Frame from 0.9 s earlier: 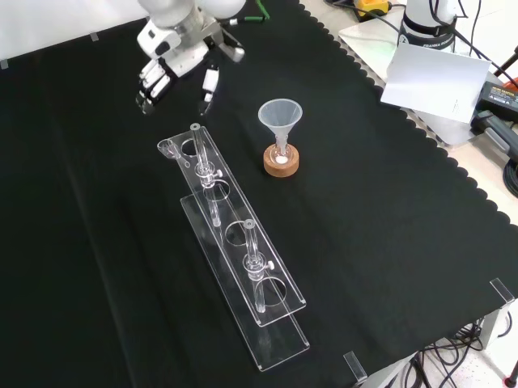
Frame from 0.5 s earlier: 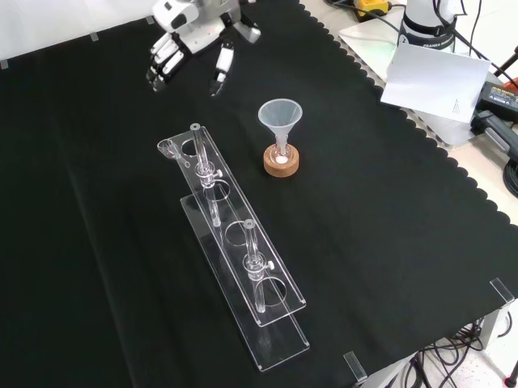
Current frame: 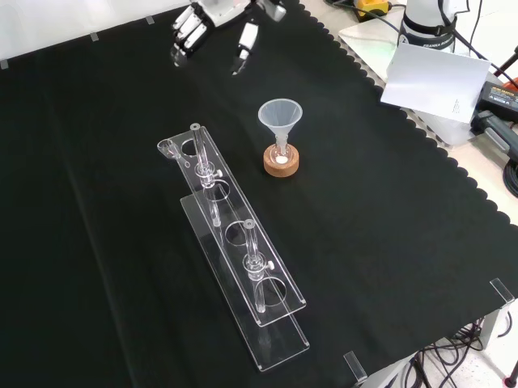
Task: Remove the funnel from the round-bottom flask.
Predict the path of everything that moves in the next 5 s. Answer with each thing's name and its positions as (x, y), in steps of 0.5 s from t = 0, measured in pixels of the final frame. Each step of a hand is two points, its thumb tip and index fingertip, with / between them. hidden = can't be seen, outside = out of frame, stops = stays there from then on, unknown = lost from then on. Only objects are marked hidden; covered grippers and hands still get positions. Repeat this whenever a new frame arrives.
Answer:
translucent plastic funnel: (281, 120) (281, 120) (281, 120) (281, 120) (281, 120) (281, 120) (281, 120) (279, 120) (279, 120) (284, 118) (285, 107)
white five-fingered robot hand: (235, 74)/(179, 65) (269, 65)/(210, 57) (309, 75)/(241, 74) (312, 90)/(243, 92) (312, 104)/(243, 109) (310, 113)/(241, 121) (309, 117)/(244, 128) (307, 120)/(243, 131) (306, 122)/(247, 134) (311, 122)/(256, 133) (311, 112)/(255, 121)

